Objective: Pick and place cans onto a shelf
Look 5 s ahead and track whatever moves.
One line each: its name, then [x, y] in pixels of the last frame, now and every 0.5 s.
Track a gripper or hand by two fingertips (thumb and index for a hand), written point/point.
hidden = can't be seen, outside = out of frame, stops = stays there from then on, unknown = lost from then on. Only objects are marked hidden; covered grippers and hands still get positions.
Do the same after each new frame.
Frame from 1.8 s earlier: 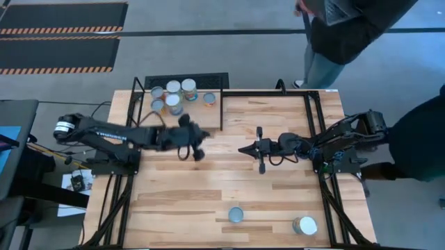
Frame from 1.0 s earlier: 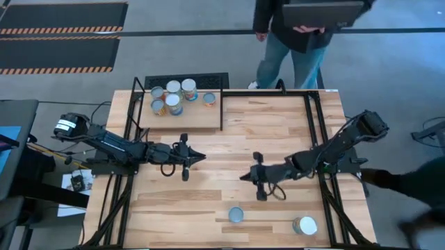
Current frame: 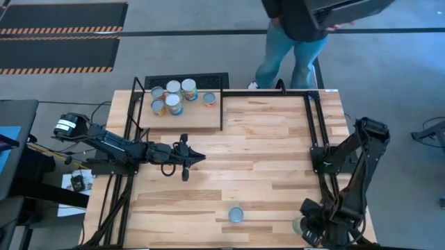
tall can with white lid: [305, 226] [304, 223] [303, 219] [283, 205] [248, 184] [222, 165] stops
hand on the left: [279, 22]/[275, 24] [308, 42]/[304, 45] [337, 63]/[333, 66] outside outside outside outside outside outside outside outside
robot's left gripper: [206, 157]/[206, 158] [205, 157]/[205, 158] [205, 157]/[205, 158] [205, 157]/[205, 158] [205, 157]/[205, 158] [195, 152]/[195, 152] [195, 153]/[195, 153] [195, 155]/[195, 155] [198, 157]/[198, 157] [206, 159]/[206, 159] [222, 169]/[222, 173]
robot's right gripper: [308, 228]/[310, 223] [308, 235]/[311, 228] [304, 232]/[306, 225] [289, 212]/[289, 212] [242, 184]/[242, 184] [227, 169]/[227, 168] [222, 166]/[222, 166] [225, 170]/[223, 165] [235, 173]/[235, 172] [247, 173]/[247, 173] [247, 173]/[247, 172]

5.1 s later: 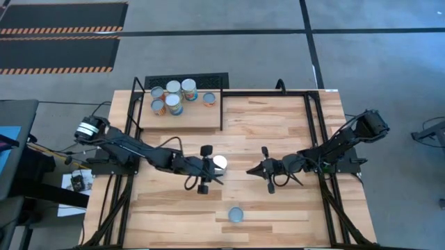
tall can with white lid: [219, 165] [219, 164] [202, 137] [193, 114] hidden hidden hidden hidden [188, 102] stops
robot's left gripper: [223, 170]/[223, 175] [220, 165]/[220, 169] [207, 140]/[207, 140] [196, 110]/[196, 110] [194, 104]/[194, 104] [194, 100]/[194, 100] [195, 99]/[196, 100] [212, 141]/[212, 141] [225, 197]/[225, 197] [232, 217]/[231, 221] [231, 214]/[231, 215]

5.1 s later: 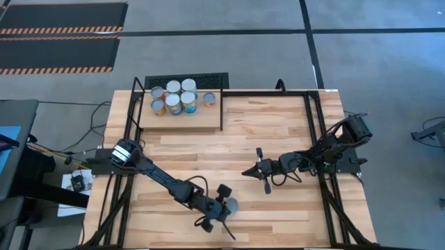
short silver can: [231, 206] hidden hidden hidden hidden hidden [209, 114] [209, 114] [209, 112] stops
robot's left gripper: [230, 213]/[230, 213] [219, 164]/[219, 164] [212, 126]/[212, 126] [211, 117]/[211, 117] [213, 115]/[213, 115] [213, 113]/[214, 115] [216, 125]/[216, 125] [208, 125]/[208, 125] [210, 119]/[210, 119] [209, 114]/[209, 114] [216, 133]/[216, 133]

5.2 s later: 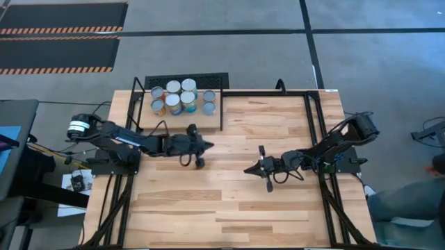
hand on the left: [429, 172]/[426, 168] [436, 178]/[434, 174] [426, 145]/[423, 141] [427, 111]/[423, 108] [391, 67]/[387, 64] [351, 34]/[348, 31] [321, 32]/[318, 32] [299, 45]/[294, 47] [298, 51]/[293, 53] [310, 44]/[305, 47] [322, 37]/[317, 40]
hand on the right: outside outside outside [440, 89]/[434, 83] outside outside [343, 38]/[330, 36] [359, 39]/[344, 41] outside outside outside
robot's left gripper: [214, 144]/[214, 144] [202, 153]/[202, 153] [188, 152]/[188, 152] [180, 150]/[180, 150] [174, 144]/[174, 144] [174, 143]/[174, 143] [176, 143]/[176, 143] [175, 146]/[175, 146] stops
robot's right gripper: [244, 172]/[244, 172] [253, 157]/[253, 157] [264, 148]/[264, 148] [273, 144]/[273, 143] [278, 139]/[278, 139] [278, 135]/[278, 134] [277, 134]/[277, 133] stops

